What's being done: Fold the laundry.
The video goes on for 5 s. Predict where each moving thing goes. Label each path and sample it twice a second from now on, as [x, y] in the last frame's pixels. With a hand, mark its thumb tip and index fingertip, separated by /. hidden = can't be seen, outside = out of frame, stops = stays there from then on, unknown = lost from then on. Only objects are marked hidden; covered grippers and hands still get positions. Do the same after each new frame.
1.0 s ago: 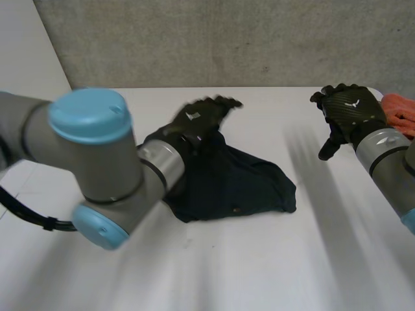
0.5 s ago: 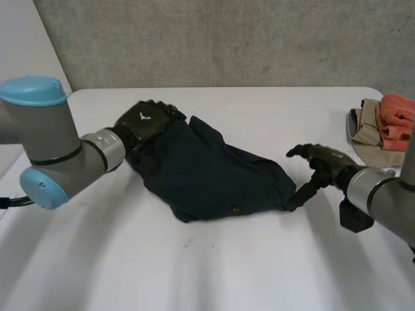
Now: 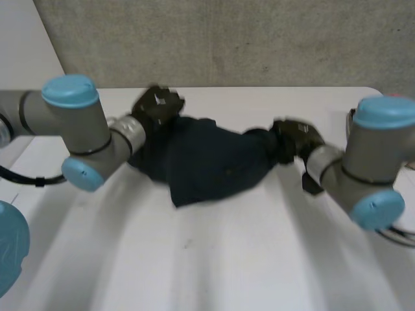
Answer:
dark navy shorts: [203, 159] [193, 58] [197, 164] [194, 163] [189, 149] [185, 136] [190, 66] [191, 78] [213, 181] [230, 198] [230, 184]
left robot hand: [170, 126]/[182, 107] [134, 75]/[141, 42] [153, 195]/[164, 147] [142, 165]/[157, 134] [106, 157]/[131, 117] [70, 148]/[104, 100] outside [121, 75]/[132, 42] [135, 249]/[154, 211] [171, 188]/[183, 157] [180, 155]/[191, 108]
right robot hand: [277, 157]/[270, 135] [269, 49]/[256, 19] [265, 152]/[251, 129] [269, 161]/[252, 133] [282, 142]/[260, 114] [295, 123]/[268, 94] outside [270, 58]/[257, 31] [292, 224]/[278, 203] [307, 206]/[288, 180] [310, 165]/[298, 120]

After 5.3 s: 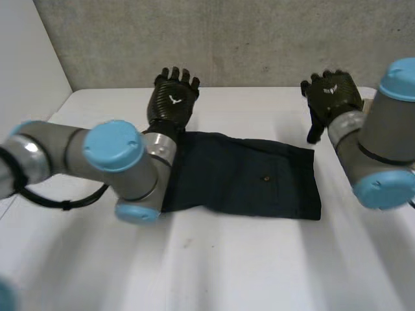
dark navy shorts: [230, 176] [230, 176] [256, 187] [252, 193] [244, 195] [243, 194] [241, 193] [239, 192] [261, 167] [318, 92] [375, 79]
left robot hand: [185, 135]/[196, 79] [170, 178]/[181, 117] [166, 173]/[175, 108] [171, 153]/[179, 86] [199, 182]/[210, 125] [214, 202]/[234, 147] [210, 191]/[244, 128] [206, 179]/[255, 108] [206, 180]/[254, 107] [203, 178]/[251, 105] [201, 177]/[248, 105]
right robot hand: [312, 141]/[304, 84] [304, 216]/[296, 176] [324, 170]/[313, 143] [281, 164]/[260, 126] [263, 193]/[245, 147] [271, 211]/[258, 166] [265, 217]/[252, 170] [260, 224]/[247, 175] [277, 186]/[265, 146] [336, 96]/[323, 59] outside

